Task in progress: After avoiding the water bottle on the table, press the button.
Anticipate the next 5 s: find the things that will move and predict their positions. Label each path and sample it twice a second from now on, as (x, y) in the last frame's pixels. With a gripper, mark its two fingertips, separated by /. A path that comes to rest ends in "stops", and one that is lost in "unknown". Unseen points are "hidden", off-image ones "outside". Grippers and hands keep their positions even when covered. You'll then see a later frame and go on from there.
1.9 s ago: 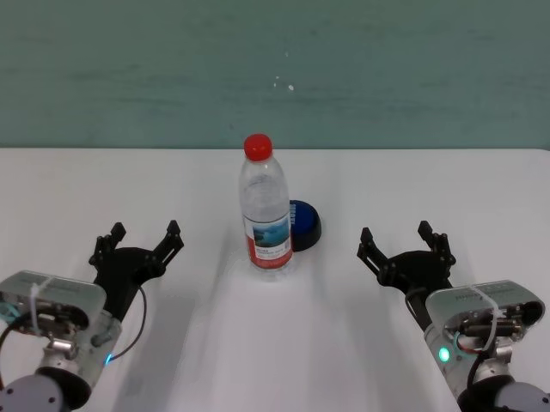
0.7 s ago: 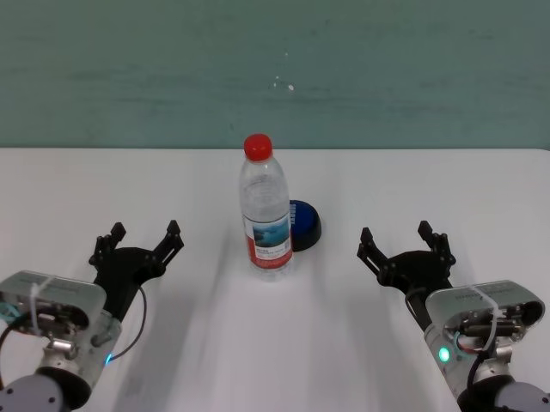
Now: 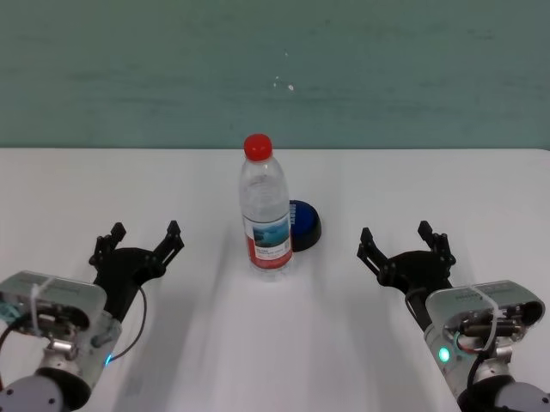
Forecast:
robot's left gripper: (104, 214)/(161, 222) (72, 214)/(133, 224) (46, 218)/(114, 234) (105, 224)/(165, 251) (156, 228)/(207, 261) (168, 221)/(217, 253) (175, 216)/(223, 248) (176, 216)/(224, 247) (175, 214)/(223, 248) (160, 213)/(206, 251) (134, 207)/(179, 248)

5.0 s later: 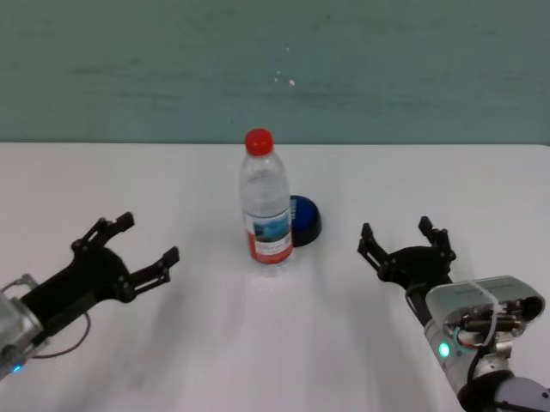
robot's left gripper: (134, 207)/(179, 248) (131, 193)/(173, 233) (144, 164)/(183, 202) (165, 137)/(203, 175) (173, 126)/(210, 164) (185, 119)/(221, 158) (201, 127)/(234, 167) (201, 137)/(233, 176) (200, 147)/(231, 186) (200, 156)/(231, 194) (199, 160)/(229, 198)

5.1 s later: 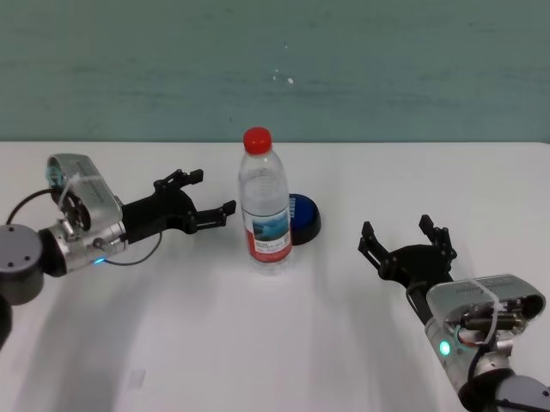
robot's left gripper: (196, 159)/(227, 197) (163, 145)/(201, 181) (117, 154)/(165, 187) (107, 188)/(160, 220) (141, 220)/(194, 254) (168, 242)/(220, 279) (154, 250)/(207, 281) (155, 253)/(206, 284) stops

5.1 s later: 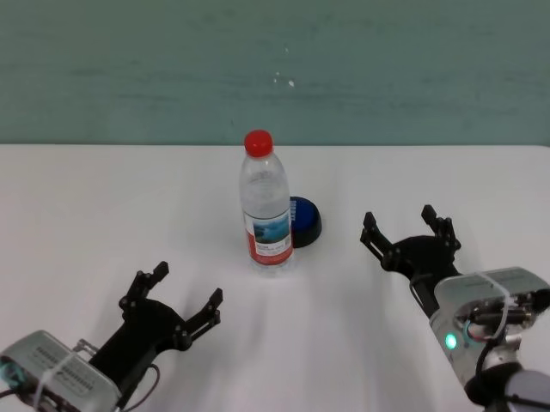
robot's right gripper: (352, 207)/(407, 201) (341, 184)/(396, 173) (320, 199)/(373, 178) (322, 230)/(371, 203) (328, 256)/(375, 226) (333, 265)/(381, 234) (337, 265)/(383, 234) (348, 251)/(391, 220) (358, 234)/(400, 206) (359, 210)/(402, 188) (343, 188)/(384, 166)

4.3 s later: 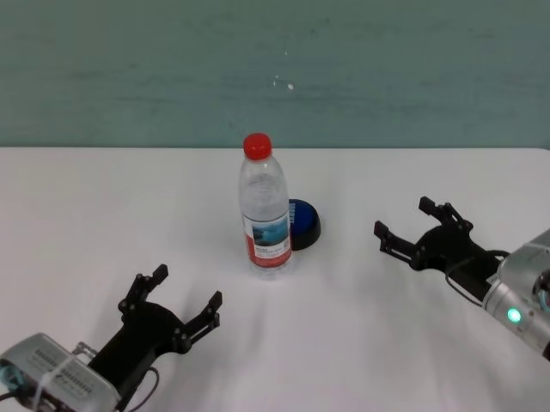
robot's right gripper: (361, 221)/(403, 196) (351, 195)/(393, 174) (333, 182)/(373, 159) (325, 181)/(364, 158) (322, 180)/(360, 159) (321, 183)/(359, 163) (318, 186)/(355, 167) (308, 186)/(345, 166) (295, 183)/(332, 162) (288, 177)/(326, 156) (287, 179)/(324, 158)

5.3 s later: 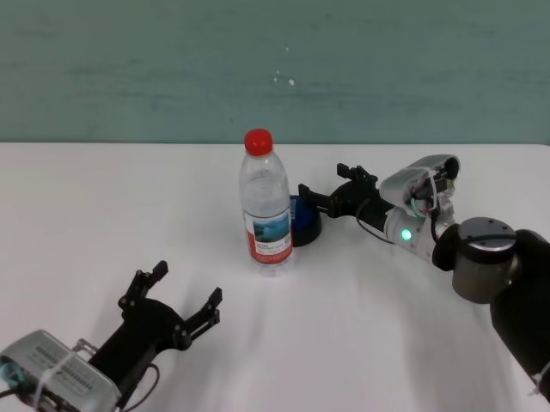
robot's right gripper: (286, 183)/(323, 163) (282, 189)/(319, 169) (285, 186)/(322, 166) (301, 171)/(339, 151) (326, 166)/(367, 145) (360, 171)/(404, 148) (386, 188)/(431, 165) (392, 211)/(439, 190) (374, 230)/(420, 211) (356, 243)/(398, 224) (344, 259)/(384, 239)

